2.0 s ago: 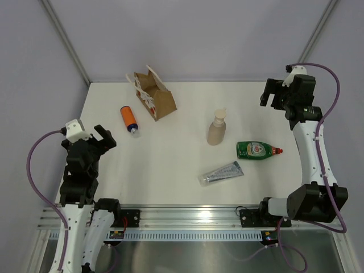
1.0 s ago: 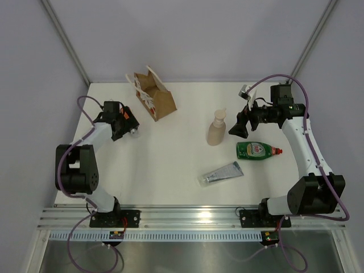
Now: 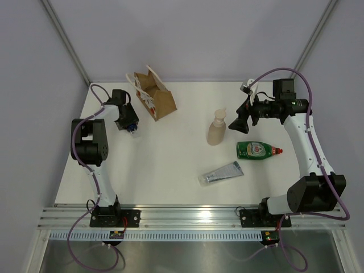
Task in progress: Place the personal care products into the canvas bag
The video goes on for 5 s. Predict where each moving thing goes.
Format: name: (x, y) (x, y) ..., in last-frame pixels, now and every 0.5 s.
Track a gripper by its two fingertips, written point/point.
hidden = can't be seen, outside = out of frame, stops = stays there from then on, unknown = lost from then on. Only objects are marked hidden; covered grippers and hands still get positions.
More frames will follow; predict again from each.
orange pump bottle: (130, 121) (138, 133) (156, 144) (168, 156) (168, 159) (172, 161) (172, 141) (170, 128) (170, 128) (171, 130) (165, 122)
robot's left gripper: (127, 128)/(137, 123) (136, 139)/(145, 134) (154, 153)/(161, 148) (167, 164)/(172, 161) (167, 167)/(173, 163) (152, 143)/(163, 143) (126, 128)/(142, 133) (152, 117)/(163, 118) (162, 122)/(170, 120) (165, 124)/(171, 122) (165, 126)/(170, 123)
robot's right gripper: (229, 127)/(236, 112) (228, 137)/(227, 116) (207, 157)/(195, 137) (179, 156)/(167, 139) (172, 159)/(164, 149) (176, 166)/(169, 154) (174, 153)/(175, 143) (164, 138)/(169, 133) (168, 140)/(171, 131) (169, 140)/(173, 130) (164, 136)/(168, 119)

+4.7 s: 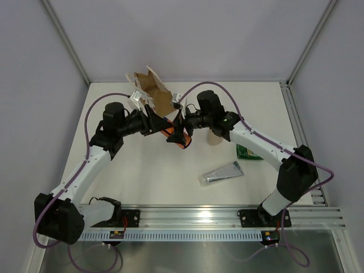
orange pump bottle: (172, 131) (161, 117) (150, 99) (140, 77) (140, 74) (142, 78) (144, 81) (146, 83) stops
robot's left gripper: (166, 126)/(172, 124) (159, 122)/(165, 118) (140, 89)/(151, 85) (133, 75)/(143, 70) (130, 69)/(140, 63) (133, 75)/(143, 71) (134, 75)/(145, 72) (134, 67)/(150, 62) (127, 65)/(144, 59) (116, 113)/(134, 107) (115, 140)/(132, 134)
robot's right gripper: (167, 140)/(171, 126) (169, 133)/(172, 115) (194, 114)/(199, 98) (203, 117)/(208, 102) (205, 117)/(210, 103) (207, 116)/(212, 102) (207, 118)/(213, 104) (208, 119)/(213, 105) (210, 116)/(219, 104) (219, 127)/(234, 122) (210, 123)/(227, 118)

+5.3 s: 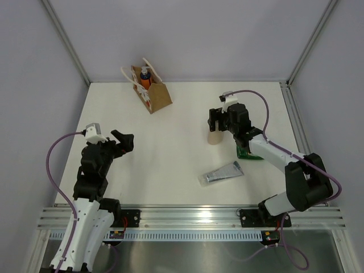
beige pump bottle: (217, 129) (211, 126) (194, 118) (186, 121) (182, 119) (181, 117) (177, 118) (166, 125) (151, 82) (145, 59) (141, 66)
robot's left gripper: (115, 141)/(132, 135) (118, 141)/(134, 136) (138, 137)/(152, 137) (167, 115)/(184, 121) (171, 115)/(189, 122) (179, 114)/(190, 120) (175, 114)/(186, 120) (165, 125)/(175, 130) (148, 83)/(159, 83) (140, 60)/(152, 58) (136, 68)/(148, 67)
robot's right gripper: (209, 121)/(224, 117) (208, 118)/(216, 115) (188, 107)/(195, 104) (180, 108)/(188, 107) (178, 104)/(186, 105) (179, 102)/(187, 103) (177, 103)/(190, 105) (183, 95)/(196, 97) (201, 99)/(210, 96) (212, 103)/(220, 101) (215, 101)/(223, 100)

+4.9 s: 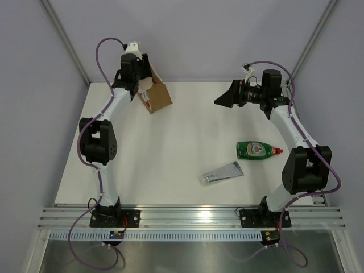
beige pump bottle: (142, 67) (140, 59) (140, 66) (137, 70) (140, 74) (141, 76) (143, 79) (148, 84) stops
robot's left gripper: (137, 68)/(149, 67) (134, 60)/(146, 58) (135, 68)/(146, 65) (133, 73)/(144, 71) (133, 71)/(144, 71) (134, 72)/(144, 71) (127, 63)/(143, 61) (119, 53)/(136, 51) (116, 89)/(134, 87) (124, 137)/(140, 134) (128, 138)/(143, 134)
robot's right gripper: (215, 102)/(223, 100) (214, 103)/(222, 102) (214, 102)/(222, 101) (215, 102)/(222, 101) (215, 102)/(223, 101) (215, 102)/(223, 101) (215, 102)/(223, 100) (215, 105)/(222, 102) (233, 138)/(236, 123) (255, 163)/(257, 147) (254, 157)/(256, 143)

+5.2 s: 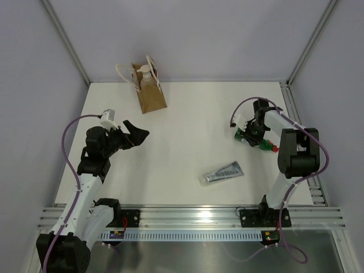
green bottle with red cap: (255, 140) (240, 127) (225, 126) (214, 125) (212, 121) (209, 121) (204, 123) (186, 124) (176, 126) (165, 118) (150, 94)
robot's left gripper: (135, 135)/(149, 132) (171, 138)/(185, 143) (197, 124)/(207, 141) (209, 119)/(216, 139) (209, 119)/(217, 139) (214, 118)/(218, 128) (210, 116)/(215, 126) (187, 119)/(193, 126) (179, 120)/(186, 127) (165, 112)/(173, 117) (147, 83)/(157, 87)
robot's right gripper: (252, 145)/(254, 140) (235, 130)/(239, 130) (219, 125)/(222, 131) (209, 121)/(210, 129) (206, 118)/(207, 126) (203, 120)/(205, 127) (202, 116)/(205, 131) (202, 118)/(205, 135) (203, 119)/(207, 130) (205, 124)/(210, 132) (210, 122)/(214, 129)

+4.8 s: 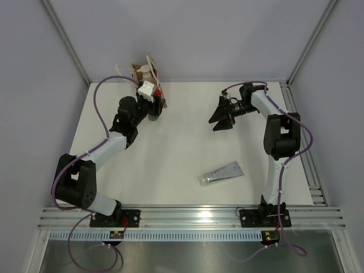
green bottle with red cap: (155, 105) (138, 71) (134, 67) (136, 69) (138, 77) (143, 81) stops
silver tube: (222, 173) (222, 173) (222, 173) (222, 173) (222, 173) (222, 173) (222, 173) (217, 169) (213, 163) (194, 144) (184, 139)
robot's left gripper: (155, 94)/(164, 99) (135, 57)/(146, 59) (129, 54)/(139, 53) (129, 58)/(137, 56) (131, 65)/(141, 63) (123, 50)/(138, 47) (109, 86)/(128, 83) (107, 139)/(125, 132) (107, 150)/(124, 142) (130, 148)/(142, 142) (154, 134)/(163, 126)
robot's right gripper: (209, 122)/(213, 130) (212, 121)/(216, 129) (216, 118)/(219, 126) (218, 117)/(220, 125) (219, 119)/(221, 125) (216, 133)/(217, 123) (227, 179)/(218, 164) (218, 182)/(212, 164) (208, 172)/(207, 166) (187, 146)/(188, 143) (177, 139)/(178, 137)

